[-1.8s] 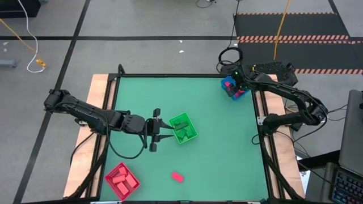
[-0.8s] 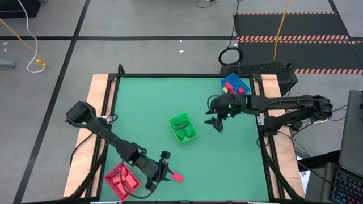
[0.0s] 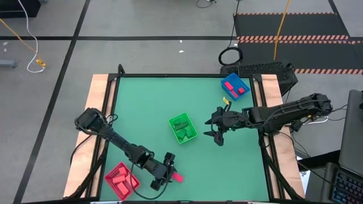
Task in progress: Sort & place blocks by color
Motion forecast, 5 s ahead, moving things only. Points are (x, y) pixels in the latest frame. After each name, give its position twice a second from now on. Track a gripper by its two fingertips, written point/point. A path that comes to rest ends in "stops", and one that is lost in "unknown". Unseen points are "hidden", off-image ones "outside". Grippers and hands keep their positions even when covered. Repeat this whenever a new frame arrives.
red cylinder block: (178, 177) (178, 176) (181, 164) (185, 140) (184, 127) (184, 129) (184, 129) (187, 127) (188, 125) (190, 117) (212, 95)
robot's left gripper: (176, 172)/(172, 182) (178, 174)/(175, 181) (182, 165)/(180, 171) (182, 127)/(183, 131) (183, 125)/(184, 128) (183, 127)/(184, 131) (183, 126)/(184, 130) (186, 126)/(186, 130) (186, 125)/(187, 130) (182, 120)/(186, 132) (189, 127)/(191, 137)
robot's right gripper: (204, 132)/(205, 123) (204, 133)/(206, 125) (204, 147)/(201, 137) (199, 133)/(201, 123) (190, 132)/(191, 123) (189, 130)/(189, 124) (189, 129)/(189, 123) (189, 128)/(189, 124) (189, 127)/(189, 125) (190, 118)/(191, 116) (211, 93)/(212, 92)

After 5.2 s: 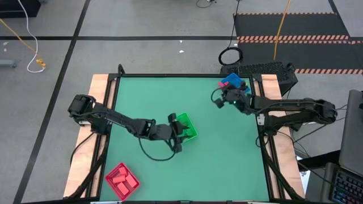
red cylinder block: (223, 86) (231, 88) (238, 91) hidden hidden (240, 91) stops
robot's left gripper: (189, 128)/(191, 136) (183, 127)/(183, 128) (183, 125)/(183, 125) (171, 117)/(171, 117) (168, 113)/(168, 113) (168, 114)/(168, 115) (168, 114)/(168, 114) (168, 120)/(168, 121) (158, 114)/(158, 114) (149, 108)/(149, 108) (149, 111)/(149, 111)
robot's right gripper: (221, 88)/(222, 87) (234, 89)/(236, 88) (235, 88)/(238, 87) (232, 89)/(239, 86) (237, 92)/(244, 90) (237, 93)/(242, 92) (233, 91)/(238, 89) (219, 94)/(223, 91) (213, 110)/(213, 106) (219, 110)/(219, 110) (223, 115)/(223, 115)

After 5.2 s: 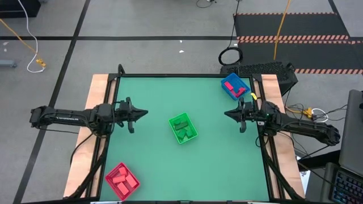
robot's left gripper: (148, 112)/(148, 112) (145, 115)/(145, 115) (142, 116)/(142, 116) stops

